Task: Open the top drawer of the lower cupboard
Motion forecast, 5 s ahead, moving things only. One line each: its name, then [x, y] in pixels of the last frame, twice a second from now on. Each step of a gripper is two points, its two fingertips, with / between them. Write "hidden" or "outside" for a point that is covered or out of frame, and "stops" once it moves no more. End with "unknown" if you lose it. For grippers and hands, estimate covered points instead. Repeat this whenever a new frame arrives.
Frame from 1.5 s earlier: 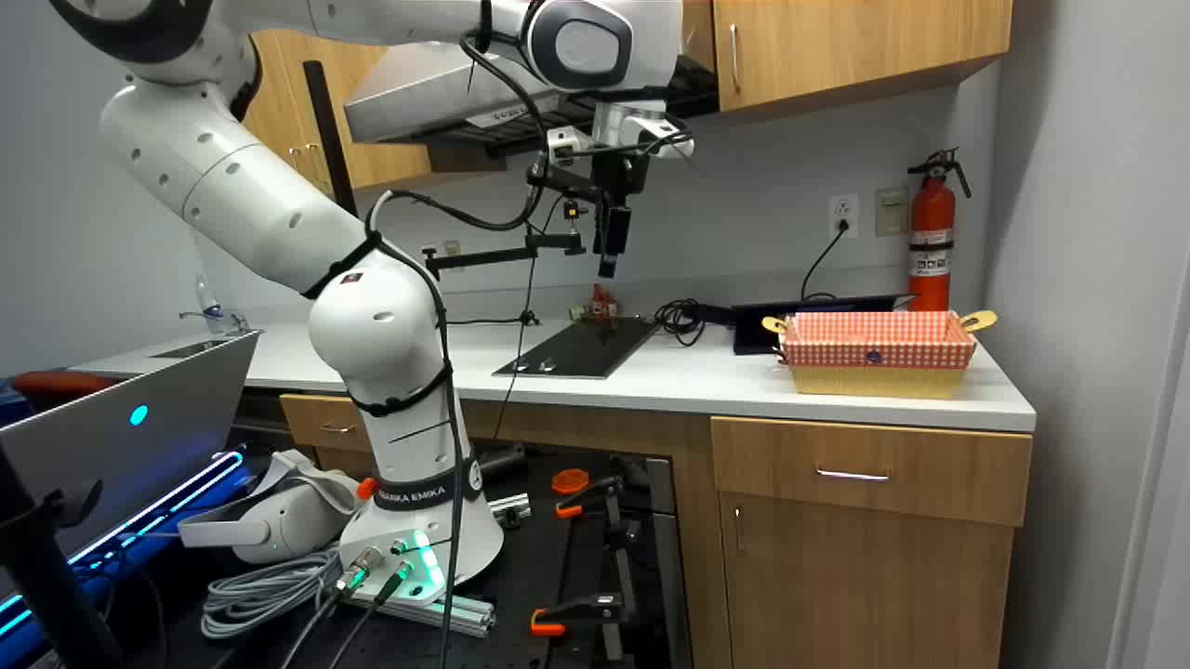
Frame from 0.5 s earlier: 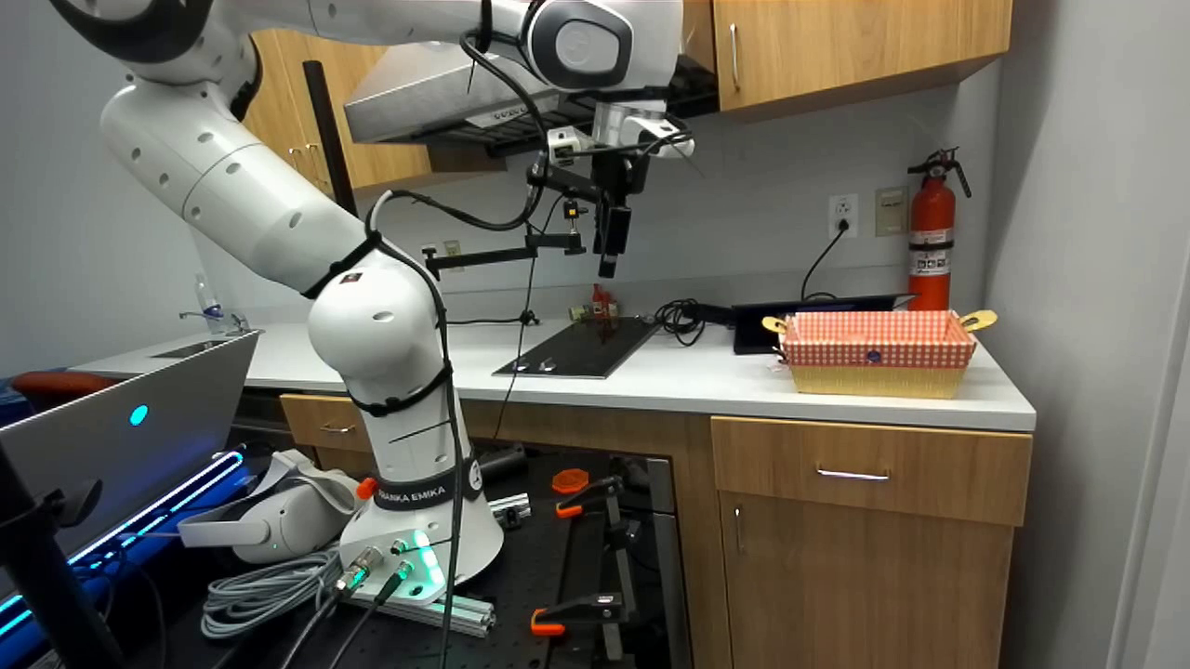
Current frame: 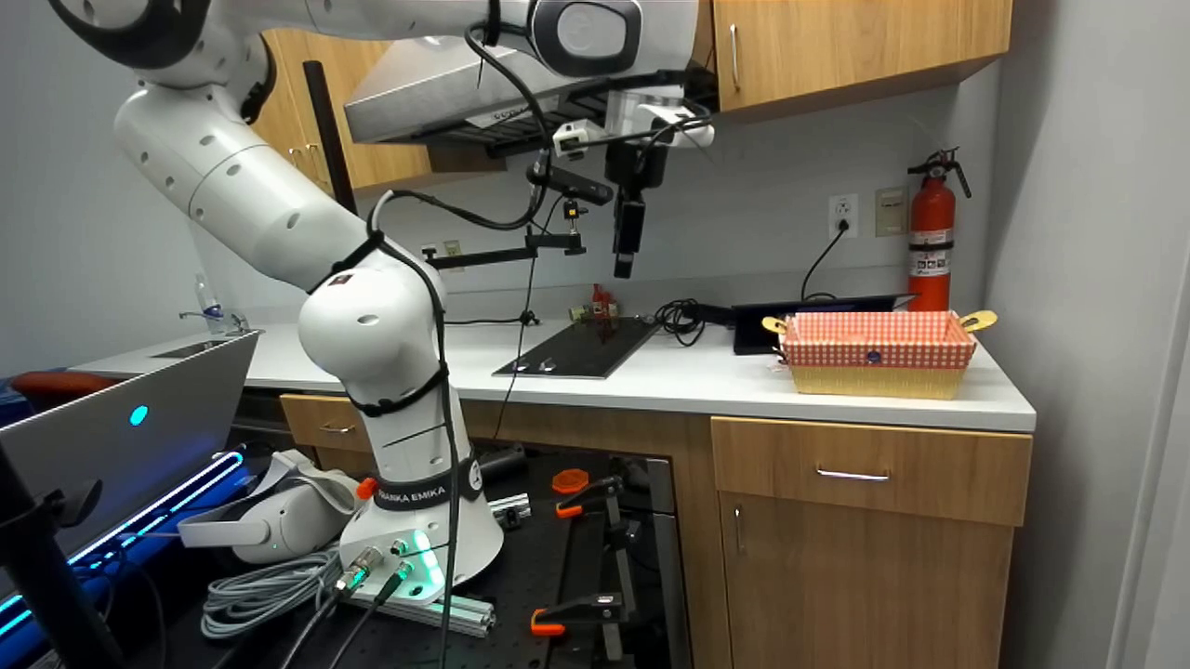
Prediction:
gripper: [623, 276]/[621, 254] [695, 272]/[696, 248] [753, 281]/[746, 257] [754, 290]/[748, 265] [784, 337]/[773, 301] [844, 370]/[819, 326] [850, 378]/[823, 334] [851, 393]/[824, 348] [835, 448]/[808, 402] [830, 470]/[805, 420] [836, 482]/[810, 432]

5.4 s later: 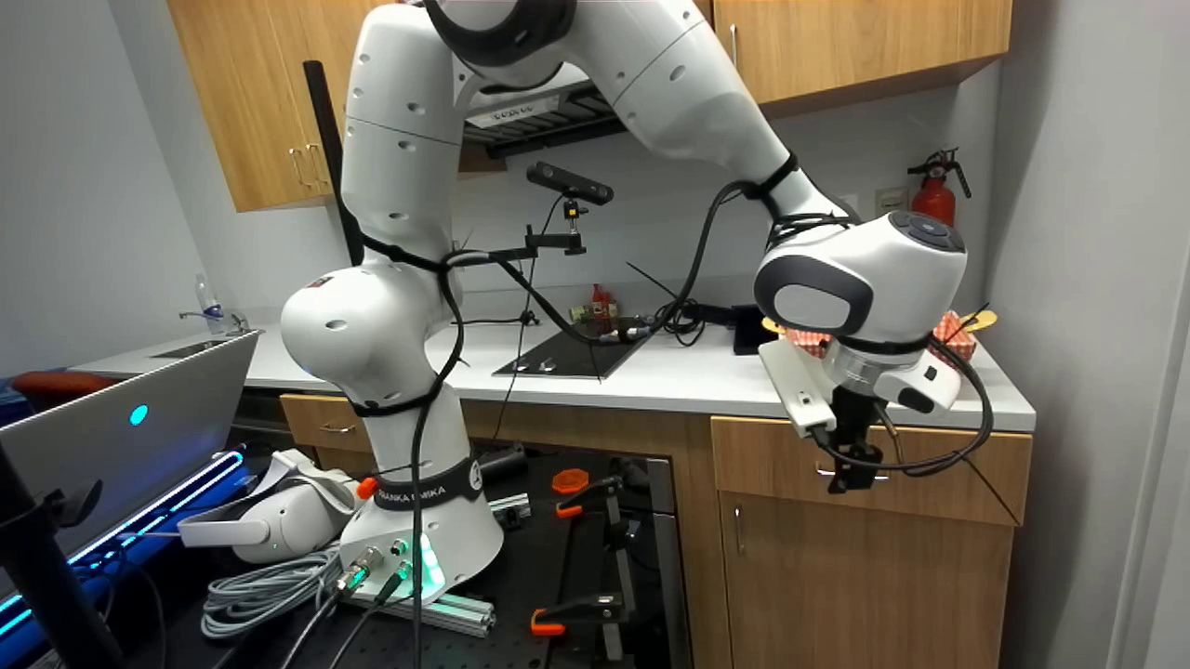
wooden drawer with metal handle: [870, 470] [870, 470] [870, 470] [870, 470] [870, 470] [870, 470] [870, 470] [870, 470] [873, 481] [876, 495] [880, 507]
gripper: [835, 490]/[808, 439] [825, 509]/[799, 458] [847, 492]/[815, 447] [870, 498]/[836, 454] [875, 510]/[841, 464] [879, 505]/[845, 459] [883, 511]/[851, 465] [884, 522]/[853, 476] [908, 546]/[873, 497] [915, 575]/[879, 521] [901, 613]/[881, 550]

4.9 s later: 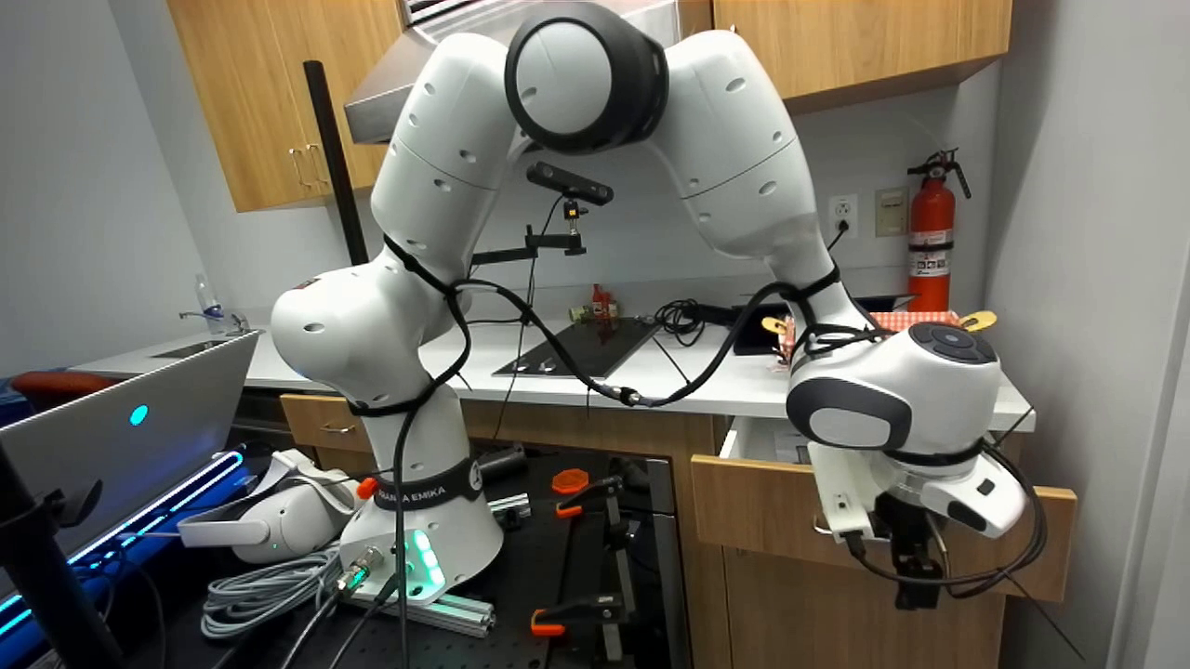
wooden drawer with metal handle: [880, 505] [883, 514] [885, 522] [881, 513] [881, 513] [881, 513] [881, 513] [884, 518] [889, 535] [897, 560] [900, 569]
gripper: [904, 604]/[881, 543] [894, 649]/[884, 580] [898, 634]/[883, 566] [892, 461]/[860, 409] [841, 415]/[817, 381] [800, 437]/[796, 430] [801, 455]/[801, 454] [809, 477]/[809, 477] [821, 502]/[821, 501] [851, 564]/[851, 564] [876, 559]/[876, 558]

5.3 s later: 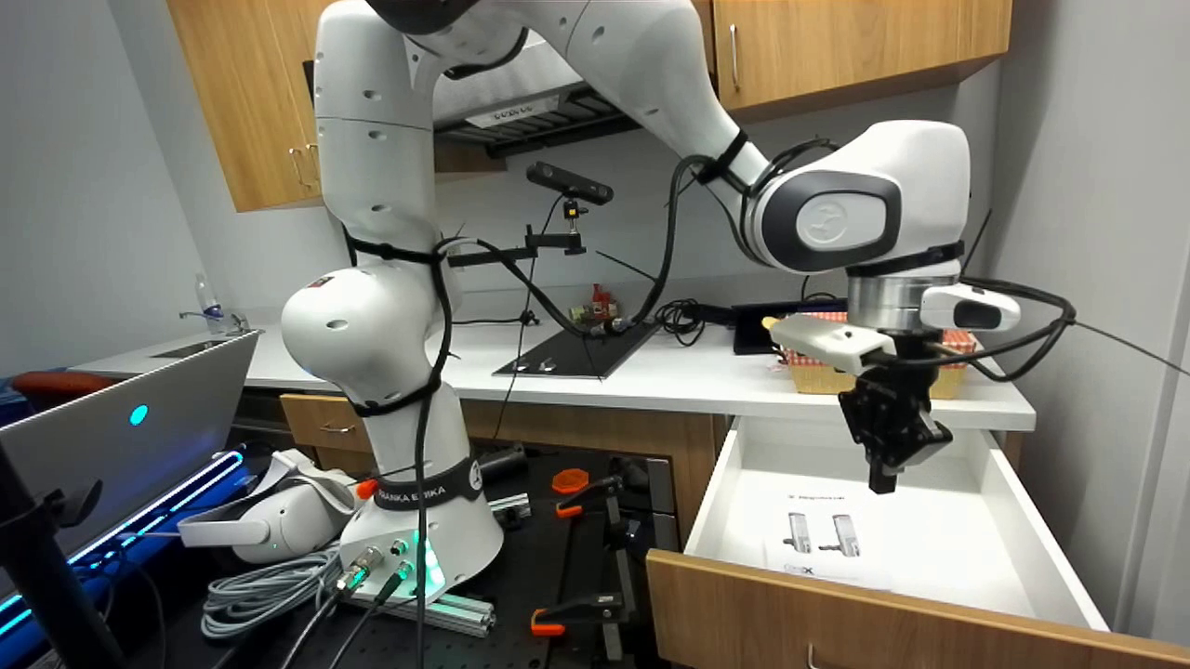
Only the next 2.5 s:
gripper: [884, 493]/[883, 493] [847, 399]/[846, 399] [801, 350]/[792, 346] [795, 312]/[753, 303] [801, 277]/[741, 271] [801, 264]/[740, 259]

